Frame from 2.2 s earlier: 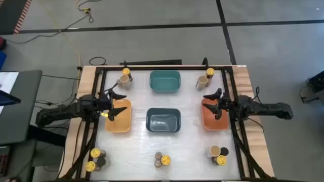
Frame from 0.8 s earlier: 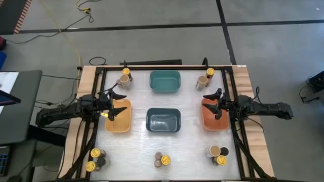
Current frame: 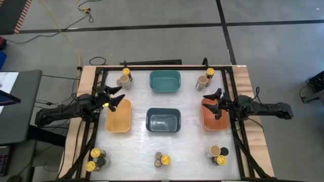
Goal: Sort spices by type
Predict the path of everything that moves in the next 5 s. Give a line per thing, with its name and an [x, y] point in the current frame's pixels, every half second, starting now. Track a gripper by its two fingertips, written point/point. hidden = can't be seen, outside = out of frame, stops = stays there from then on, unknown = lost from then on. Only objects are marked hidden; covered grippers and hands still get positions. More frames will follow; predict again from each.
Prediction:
robot's left gripper: [122, 88]/[125, 95] [123, 78]/[129, 81] [122, 64]/[131, 64] [123, 71]/[132, 72] [120, 75]/[130, 77] [120, 75]/[130, 77] [120, 75]/[129, 77] [120, 74]/[130, 77] [120, 78]/[131, 81] stops

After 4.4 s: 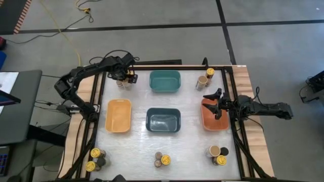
spice jar with tan lid: [126, 83] [123, 83] [120, 86] [117, 103] [117, 108] [117, 105] stops
robot's left gripper: [122, 80]/[130, 81] [122, 79]/[129, 81] [114, 83]/[122, 85] [111, 102]/[121, 104] [109, 107]/[118, 107] [111, 102]/[119, 104] [112, 104]/[120, 106] [112, 103]/[121, 106] stops

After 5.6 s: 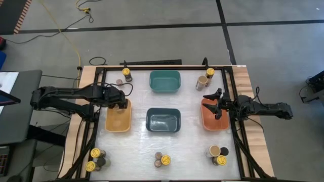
robot's left gripper: [113, 104]/[123, 105] [113, 102]/[123, 103] [111, 99]/[121, 101] [114, 98]/[123, 102] [118, 89]/[126, 95] [112, 84]/[119, 90] [112, 85]/[119, 92] stops
robot's right gripper: [202, 104]/[203, 96] [202, 104]/[203, 96] [202, 104]/[203, 96] [203, 103]/[203, 96] [209, 86]/[212, 80] [201, 68]/[209, 64] [208, 62]/[217, 63] [208, 67]/[217, 69] [206, 69]/[215, 70] stops

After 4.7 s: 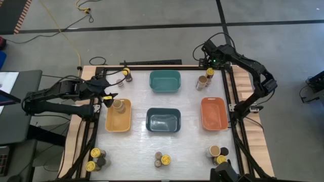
dark spice bottle with yellow lid: [209, 75] [209, 75] [209, 75] [209, 74] [213, 73] [217, 81] [203, 85] [192, 88] [197, 97] [213, 105] [216, 106]
robot's right gripper: [206, 68]/[216, 69] [205, 68]/[216, 69] [204, 73]/[215, 73] [207, 74]/[214, 74] [210, 69]/[217, 70] [217, 77]/[225, 78] [207, 85]/[214, 86] [183, 84]/[190, 84] [194, 95]/[202, 93] [211, 104]/[219, 104] [215, 104]/[223, 104]

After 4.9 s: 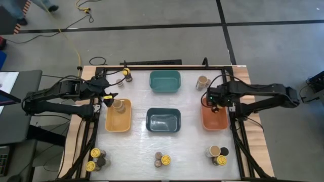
robot's right gripper: [215, 105]/[223, 105] [213, 102]/[223, 102] [213, 102]/[222, 102] [213, 102]/[222, 102] [212, 102]/[223, 102] [208, 100]/[220, 101] [215, 107]/[226, 106] [217, 133]/[227, 131] [223, 152]/[234, 149] [228, 166]/[239, 161] [225, 170]/[236, 166]

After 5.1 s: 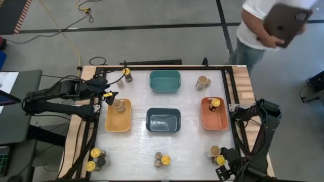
dark spice bottle with yellow lid: [219, 160] [219, 160] [219, 160] [218, 161] [219, 167] [219, 169] [218, 168] [218, 168] [218, 171] [219, 175] [207, 154]
robot's right gripper: [224, 170]/[235, 165] [217, 166]/[228, 162] [216, 162]/[227, 159] [218, 164]/[226, 161] [227, 169]/[232, 166] [225, 168]/[230, 166] [218, 176]/[227, 172] [215, 172]/[225, 168] [217, 175]/[222, 173] [219, 181]/[224, 178] [210, 157]/[215, 153]

